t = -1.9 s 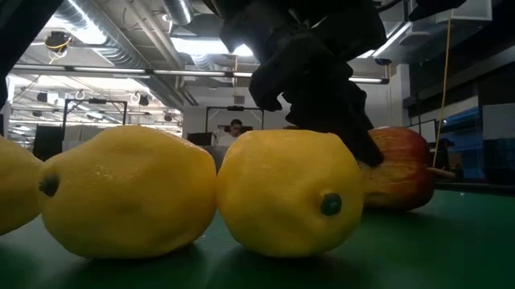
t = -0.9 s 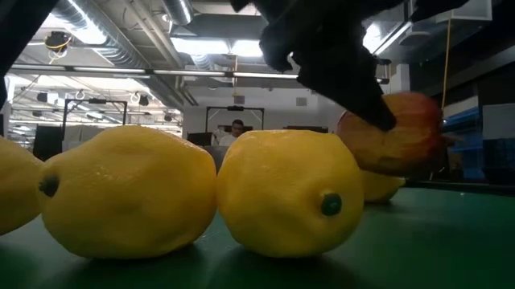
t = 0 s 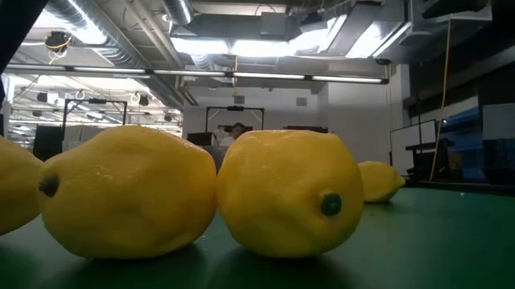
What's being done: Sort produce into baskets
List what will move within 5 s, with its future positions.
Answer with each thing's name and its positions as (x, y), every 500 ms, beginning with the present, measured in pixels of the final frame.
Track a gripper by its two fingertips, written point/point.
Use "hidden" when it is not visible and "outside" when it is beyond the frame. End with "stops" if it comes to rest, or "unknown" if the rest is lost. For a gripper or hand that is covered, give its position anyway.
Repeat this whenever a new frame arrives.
robot's left gripper: outside outside outside outside outside outside outside outside outside (320, 25)/outside outside

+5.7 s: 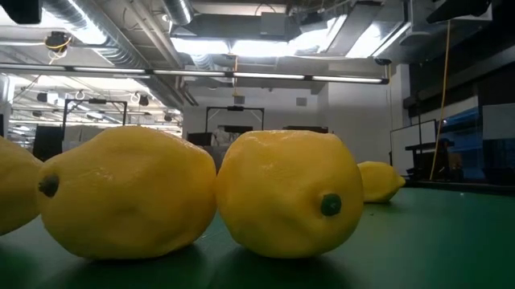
yellow lemon: (2, 185) (2, 185) (3, 176) (6, 178) (8, 179) (10, 181) (12, 180) (14, 177) hidden hidden hidden
robot's left gripper: (22, 22)/outside outside outside outside outside outside outside (5, 199)/outside outside outside outside
robot's right gripper: outside/(434, 13) outside/(434, 13) outside/(434, 13) outside/(434, 13) outside/(434, 13) outside/(434, 13) outside/(434, 13) outside/(434, 13) outside outside outside

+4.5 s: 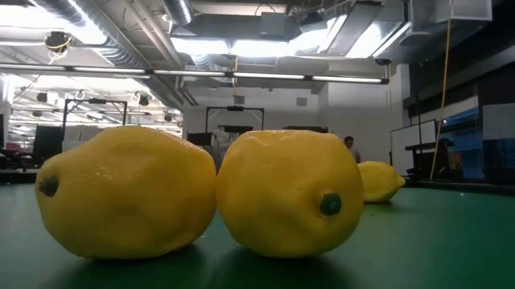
robot's left gripper: outside outside outside outside outside outside outside outside (312, 24)/outside stops

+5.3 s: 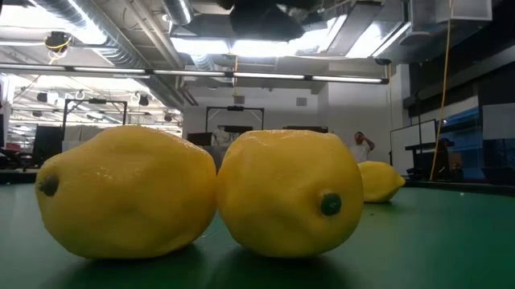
yellow lemon: (128, 193) (128, 193) (128, 193) (128, 193) (125, 194) (109, 189) (108, 189) (124, 180) (192, 104) (259, 22) hidden
yellow lemon: (290, 193) (290, 193) (290, 193) (290, 193) (292, 193) (300, 193) (301, 194) (303, 195) (297, 193) stops
robot's left gripper: (305, 34)/(313, 6) (174, 39)/outside (165, 48)/outside (104, 142)/(154, 62) (111, 178)/(156, 133) (91, 225)/(129, 202) (69, 237)/(86, 222) (87, 231)/(94, 218) (160, 168)/(176, 125) outside outside

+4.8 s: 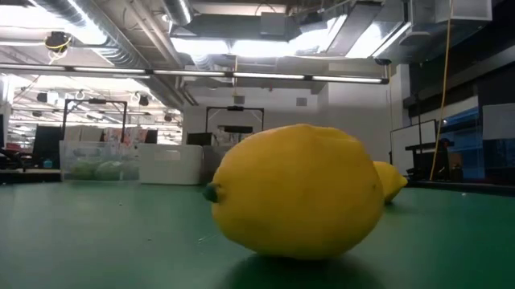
robot's left gripper: outside outside outside outside outside outside outside outside outside outside (290, 3)/outside

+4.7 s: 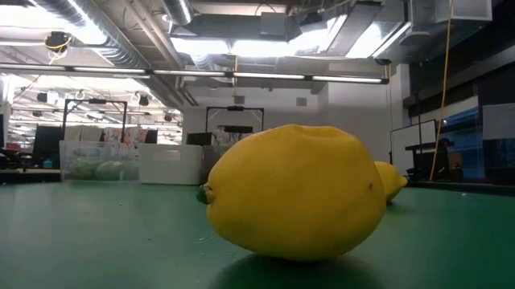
yellow lemon: (296, 193) (296, 193) (296, 193) (304, 190) (292, 184) (295, 153) hidden hidden hidden hidden hidden
robot's left gripper: outside (286, 23)/outside (277, 111)/(311, 33) (256, 195)/(292, 178) (277, 204)/(306, 196) (282, 175)/(300, 164) outside outside outside outside outside

